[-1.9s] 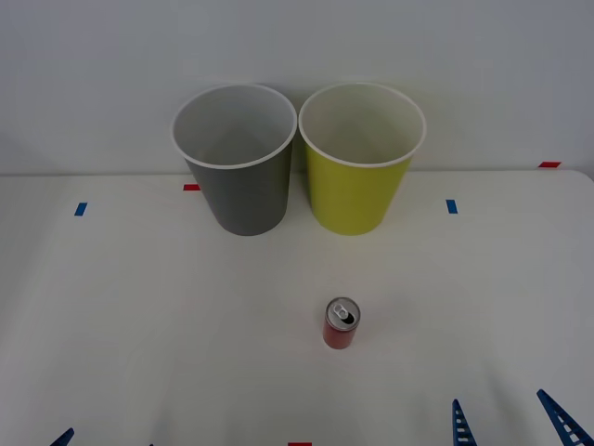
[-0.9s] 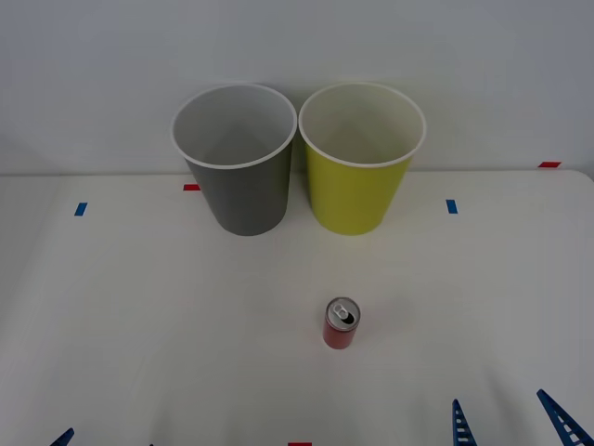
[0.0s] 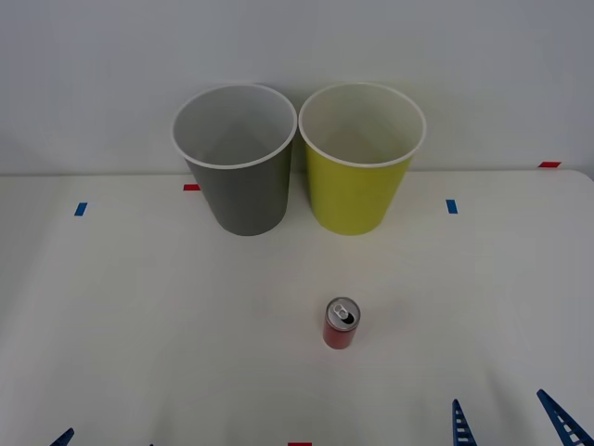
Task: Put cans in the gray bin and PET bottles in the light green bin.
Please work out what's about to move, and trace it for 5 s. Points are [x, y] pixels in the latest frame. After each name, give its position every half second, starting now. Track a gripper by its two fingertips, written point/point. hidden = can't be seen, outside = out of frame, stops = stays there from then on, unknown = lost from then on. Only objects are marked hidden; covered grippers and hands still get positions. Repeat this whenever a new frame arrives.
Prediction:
red soda can: [342, 323] [342, 323] [342, 323] [342, 323] [342, 323] [342, 323] [342, 323] [342, 323] [350, 321] [354, 313] [350, 289]
robot's right gripper: [459, 404]/[538, 394] [455, 415]/[532, 398] [403, 397]/[470, 373] [359, 376]/[420, 348] [336, 358]/[395, 330] [322, 338]/[379, 312] [316, 324]/[373, 300] [315, 317]/[371, 294] [331, 308]/[358, 297] [341, 301]/[348, 298] [344, 274]/[352, 271]

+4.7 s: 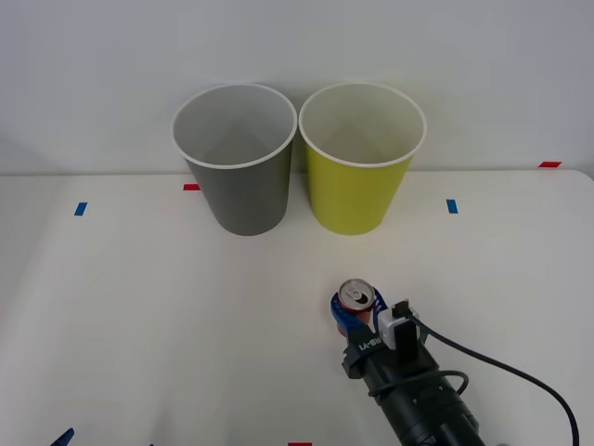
red soda can: [355, 308] [345, 271] [336, 234] [287, 168] [245, 113] [230, 77] [229, 63] [227, 62] hidden hidden hidden
robot's right gripper: [342, 291]/[350, 289] [346, 265]/[353, 262] [329, 216]/[336, 213] [276, 150]/[282, 147] [218, 88]/[223, 87] [209, 48]/[213, 47] [212, 37]/[216, 36] [210, 35]/[214, 34] [187, 40]/[229, 31] [177, 64]/[243, 45] [218, 101]/[286, 81]

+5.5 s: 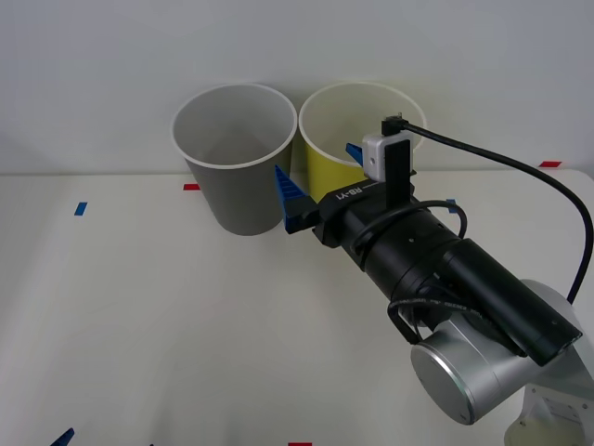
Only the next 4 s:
robot's right gripper: [276, 166]/[343, 145] [305, 201]/[372, 184] [315, 212]/[381, 197] [357, 291]/[420, 278] [400, 326]/[469, 317] [435, 380]/[509, 373] [452, 415]/[529, 411] stops

